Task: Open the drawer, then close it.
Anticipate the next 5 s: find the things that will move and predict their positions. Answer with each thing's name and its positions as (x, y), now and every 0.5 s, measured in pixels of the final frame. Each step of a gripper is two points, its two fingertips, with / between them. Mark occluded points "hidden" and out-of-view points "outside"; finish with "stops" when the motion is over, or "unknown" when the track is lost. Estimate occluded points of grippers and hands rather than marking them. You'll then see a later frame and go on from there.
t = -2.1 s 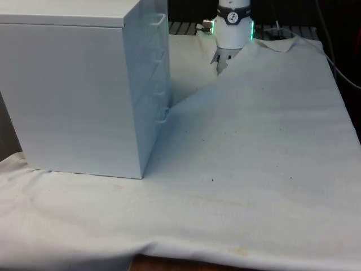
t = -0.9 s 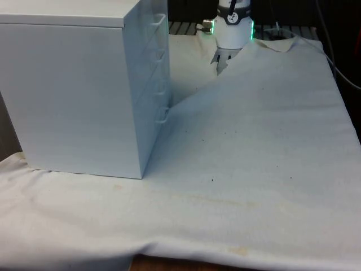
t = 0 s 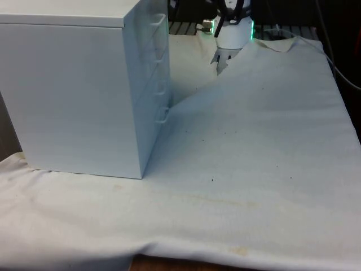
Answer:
white drawer with handle: (88, 24) (88, 24) (88, 24) (88, 24) (88, 24) (88, 24) (88, 24) (89, 24) (90, 24) (103, 25) (116, 25)
black two-finger gripper: (172, 20)/(215, 37) (169, 24)/(212, 40) (167, 25)/(210, 41) (165, 18)/(207, 37) (157, 14)/(199, 35) (153, 16)/(195, 37) (157, 19)/(198, 39) (159, 21)/(193, 40) (161, 23)/(186, 40) (171, 26)/(182, 36) (183, 25)/(188, 32)

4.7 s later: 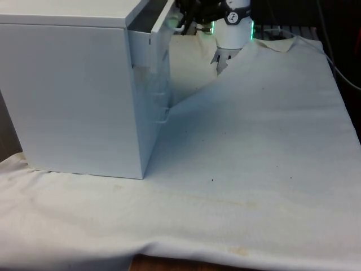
white drawer with handle: (111, 25) (119, 25) (134, 26) (149, 27) (166, 28) (178, 28) (178, 37) (177, 43) stops
black two-finger gripper: (178, 27)/(183, 34) (187, 24)/(192, 30) (201, 25)/(206, 31) (216, 25)/(221, 32) (232, 27)/(237, 34) (243, 27)/(248, 34) (237, 24)/(255, 38) (241, 21)/(269, 46) (247, 27)/(272, 53) (246, 40)/(267, 61) (246, 52)/(260, 66)

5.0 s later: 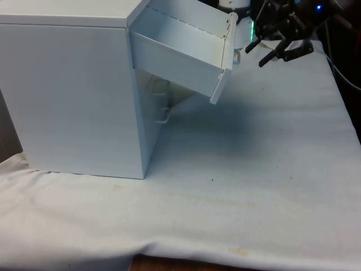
white drawer with handle: (177, 43) (177, 43) (177, 43) (176, 42) (170, 38) (167, 37) (154, 33) (138, 29) (117, 25) (100, 24) (90, 24)
black two-finger gripper: (246, 52)/(260, 66) (242, 55)/(249, 63) (238, 56)/(240, 59) (233, 50)/(234, 53) (228, 42)/(228, 45) (224, 40)/(225, 43) (213, 32)/(214, 35) (198, 23)/(200, 27) (181, 15)/(183, 18) (163, 10)/(165, 14) (149, 10)/(152, 14)

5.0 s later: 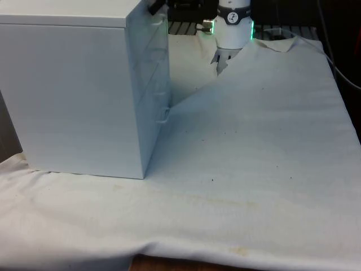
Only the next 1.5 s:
black two-finger gripper: (149, 10)/(152, 14) (163, 13)/(166, 17) (177, 16)/(180, 20) (188, 19)/(191, 22)

